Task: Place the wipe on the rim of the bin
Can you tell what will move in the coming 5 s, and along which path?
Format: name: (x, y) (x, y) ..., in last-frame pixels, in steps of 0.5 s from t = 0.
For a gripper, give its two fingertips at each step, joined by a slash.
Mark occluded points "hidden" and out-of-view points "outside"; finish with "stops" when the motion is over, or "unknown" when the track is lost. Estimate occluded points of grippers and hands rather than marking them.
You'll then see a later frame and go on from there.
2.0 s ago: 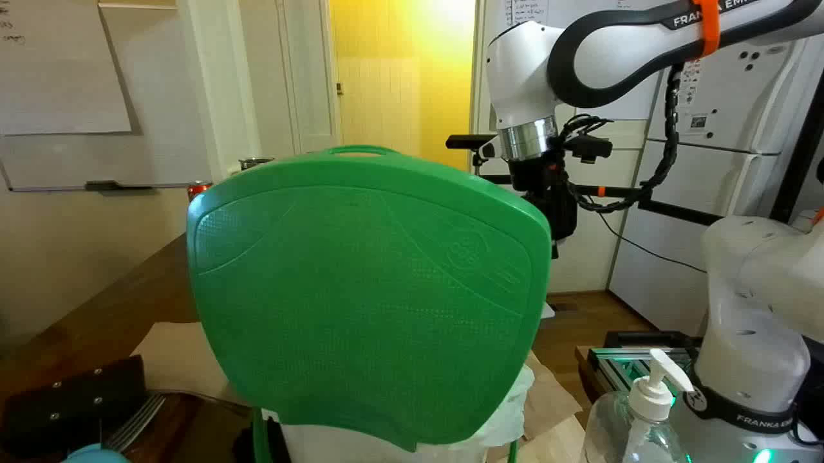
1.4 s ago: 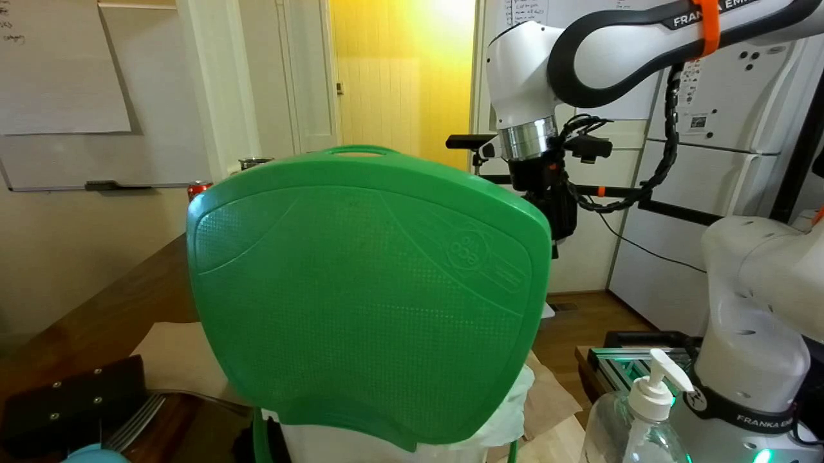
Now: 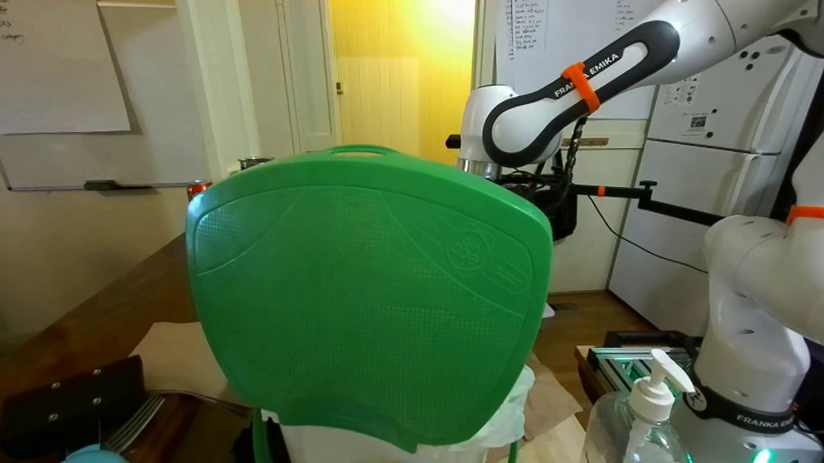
gripper: (472, 260)/(458, 272) (469, 258)/(455, 270) (459, 261)/(444, 274) (457, 272)/(443, 283) (445, 279)/(432, 289) (436, 287)/(424, 296) (430, 298)/(421, 306) (425, 305)/(422, 307) (419, 297)/(419, 298) (410, 275)/(410, 275) (406, 248)/(405, 248)

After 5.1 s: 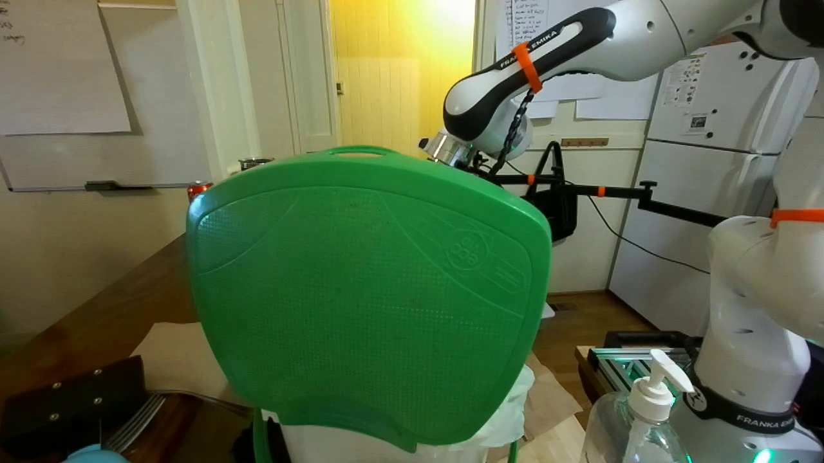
gripper: (404, 240)/(404, 240) (398, 215)/(398, 215) (404, 199)/(404, 199) (410, 186)/(410, 186) (418, 179)/(419, 179) (425, 187)/(426, 187) (424, 220)/(425, 220) (423, 262)/(423, 262) (425, 285)/(426, 284) (434, 284)/(434, 284) (422, 286)/(423, 286)

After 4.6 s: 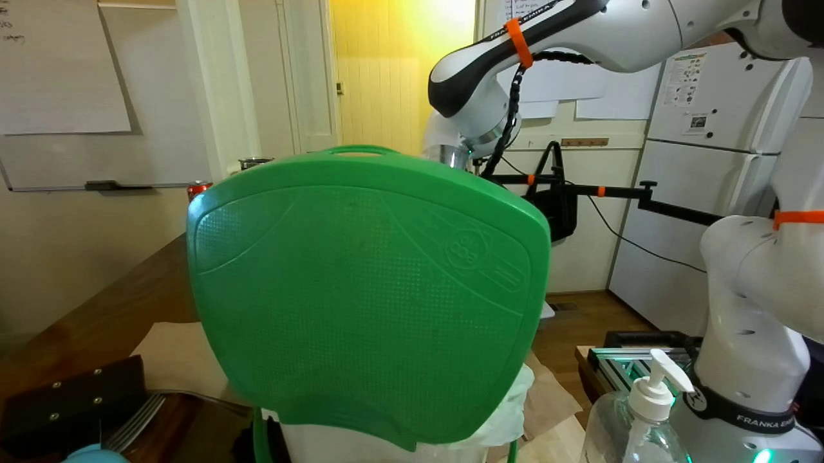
gripper: (431, 283)/(432, 283) (422, 288)/(422, 288) (427, 294)/(427, 293) (439, 290)/(439, 289) (444, 277)/(444, 277) (455, 278)/(455, 278) (461, 288)/(460, 287) (464, 287)/(456, 283) (458, 281)/(447, 273) (447, 278)/(437, 268) (442, 280)/(434, 269)

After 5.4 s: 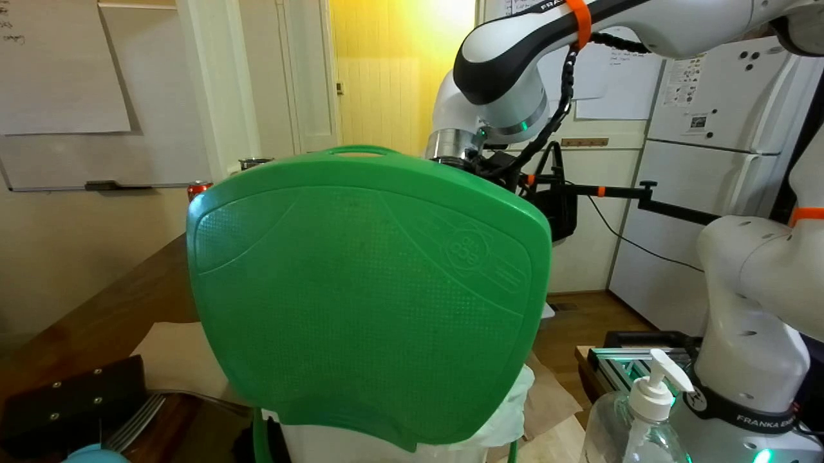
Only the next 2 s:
gripper: (440, 284)/(433, 275) (432, 272)/(425, 265) (428, 247)/(419, 241) (430, 223)/(424, 216) (433, 212)/(429, 204)

